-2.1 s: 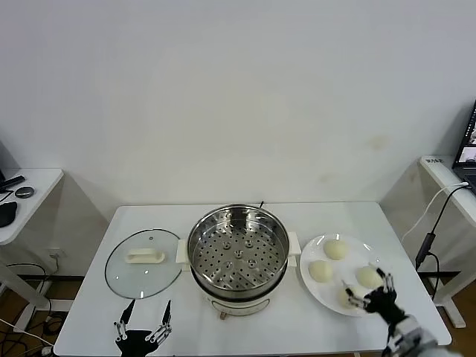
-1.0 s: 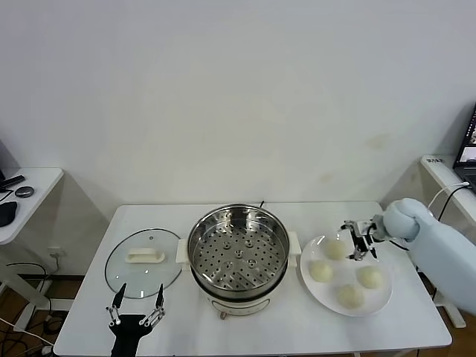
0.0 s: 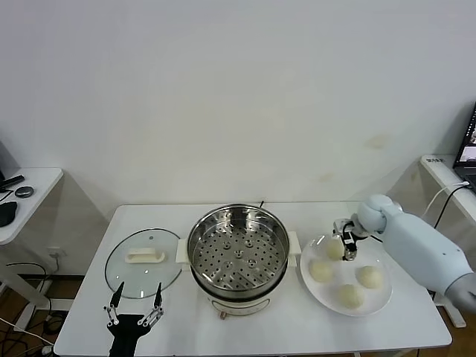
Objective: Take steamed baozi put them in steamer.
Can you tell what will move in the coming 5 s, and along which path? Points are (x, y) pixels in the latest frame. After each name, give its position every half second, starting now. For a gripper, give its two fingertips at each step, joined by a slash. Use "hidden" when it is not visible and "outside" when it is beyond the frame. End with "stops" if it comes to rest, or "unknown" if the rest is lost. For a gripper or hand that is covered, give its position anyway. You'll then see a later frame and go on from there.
white steamed baozi: (335, 249) (335, 244) (324, 215) (282, 205) (234, 218) (234, 227) stops
robot's left gripper: (122, 282)/(158, 283) (121, 281)/(158, 282) (122, 276)/(158, 278) (111, 272)/(149, 273) (100, 268)/(139, 268) (97, 267)/(136, 267) (97, 265)/(136, 265) (94, 258)/(133, 259) stops
robot's right gripper: (332, 239)/(339, 261) (332, 238)/(337, 253) (316, 197)/(324, 213) (244, 196)/(259, 209) (221, 225)/(240, 231) (225, 228)/(246, 232) (229, 212)/(256, 224) (302, 213)/(317, 240) (330, 249)/(341, 276) (326, 257)/(335, 283) (317, 262)/(325, 287)

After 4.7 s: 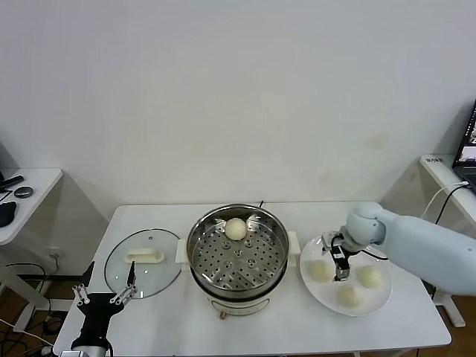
white steamed baozi: (321, 271) (321, 271) (323, 263) (309, 219) (259, 232) (217, 244) (206, 251) stops
robot's left gripper: (92, 260)/(131, 260) (93, 260)/(132, 260) (94, 258)/(133, 258) (100, 251)/(139, 252) (98, 247)/(137, 249) (92, 248)/(131, 249) (91, 249)/(131, 250) (96, 250)/(135, 251) (98, 251)/(136, 253) (94, 254)/(132, 255) (91, 256)/(129, 256)
robot's right gripper: (322, 260)/(331, 285) (318, 263)/(325, 284) (322, 253)/(327, 272) (293, 209)/(299, 230) (241, 225)/(246, 248) (212, 240)/(216, 262) (207, 239)/(212, 266) (258, 223)/(269, 251) (327, 244)/(344, 273) (344, 271)/(360, 299) (347, 284)/(361, 312)

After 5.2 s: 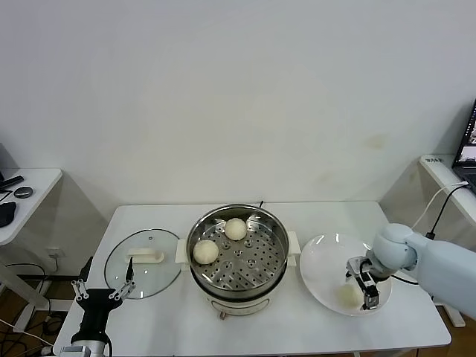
white steamed baozi: (350, 296) (350, 289) (337, 254) (276, 229) (239, 263) (237, 275) stops
robot's left gripper: (90, 256)/(129, 257) (90, 255)/(129, 255) (92, 249)/(131, 251) (89, 248)/(129, 249) (83, 250)/(123, 250) (82, 252)/(122, 252) (83, 247)/(123, 248) (94, 244)/(133, 246) (99, 248)/(137, 251) (96, 250)/(135, 252) (95, 250)/(133, 252)
robot's right gripper: (348, 287)/(360, 314) (351, 291)/(356, 305) (335, 230)/(341, 243) (254, 233)/(266, 244) (231, 265)/(246, 270) (228, 274)/(249, 278) (237, 231)/(266, 246) (317, 219)/(331, 247) (361, 255)/(369, 283) (376, 264)/(383, 291) (371, 267)/(375, 288)

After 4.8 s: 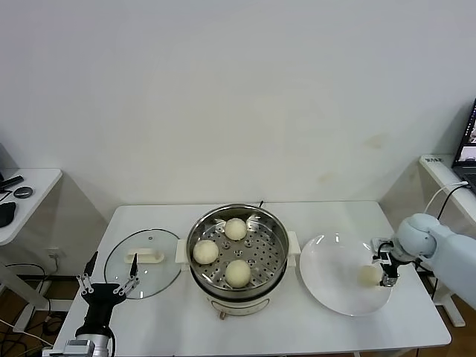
white steamed baozi: (369, 277) (368, 274) (360, 259) (312, 230) (260, 226) (259, 240) (263, 243) stops
robot's left gripper: (96, 251)/(134, 252) (95, 250)/(133, 252) (97, 247)/(136, 249) (102, 243)/(140, 246) (97, 245)/(136, 247) (97, 247)/(135, 249) (96, 247)/(134, 249) (96, 247)/(133, 249) (93, 247)/(131, 249) (96, 251)/(135, 253) (88, 249)/(121, 261)
robot's right gripper: (373, 266)/(378, 288) (371, 270)/(374, 285) (368, 259)/(369, 268) (307, 208)/(308, 218) (261, 226)/(263, 237) (264, 238)/(266, 249) (268, 237)/(271, 253) (262, 218)/(266, 247) (256, 186)/(246, 217) (289, 162)/(264, 185) (380, 208)/(345, 216)

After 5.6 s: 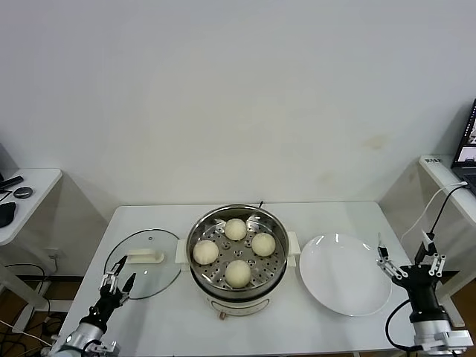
glass lid with cream handle: (144, 263) (144, 263) (144, 263) (141, 262) (131, 263) (107, 258) (127, 242) (196, 245) (231, 245) (237, 247) (239, 248)
robot's left gripper: (127, 255)/(136, 272) (136, 241)/(141, 259) (137, 234)/(141, 251) (142, 233)/(144, 242) (135, 237)/(135, 239) (93, 233)/(94, 235) (110, 206)/(112, 209) (186, 210)/(187, 212) (227, 210)/(227, 213) (238, 213)/(238, 216) (240, 216)/(240, 218)
robot's right gripper: (418, 228)/(377, 231) (412, 235)/(371, 239) (407, 239)/(367, 243) (401, 240)/(361, 245) (396, 240)/(357, 245) (392, 245)/(355, 251) (371, 260)/(337, 266) (358, 265)/(326, 272) (353, 268)/(322, 274) stops

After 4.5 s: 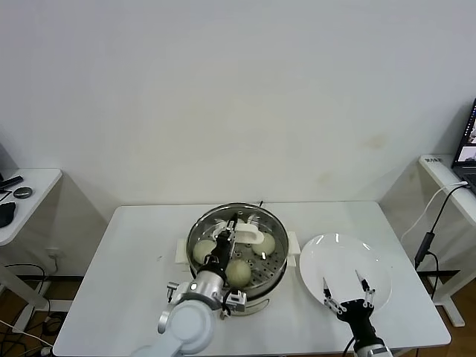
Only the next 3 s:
robot's left gripper: (238, 213)/(238, 216) (240, 216)/(240, 218) (238, 216)/(239, 218) (229, 213)/(236, 229) (199, 237)/(230, 258) (136, 274)/(173, 279) (122, 294)/(157, 294)
robot's right gripper: (353, 269)/(321, 276) (352, 269)/(321, 276) (351, 269)/(320, 276) (350, 269)/(319, 277) (349, 269)/(317, 277) (350, 273)/(319, 280) (346, 277)/(316, 282)

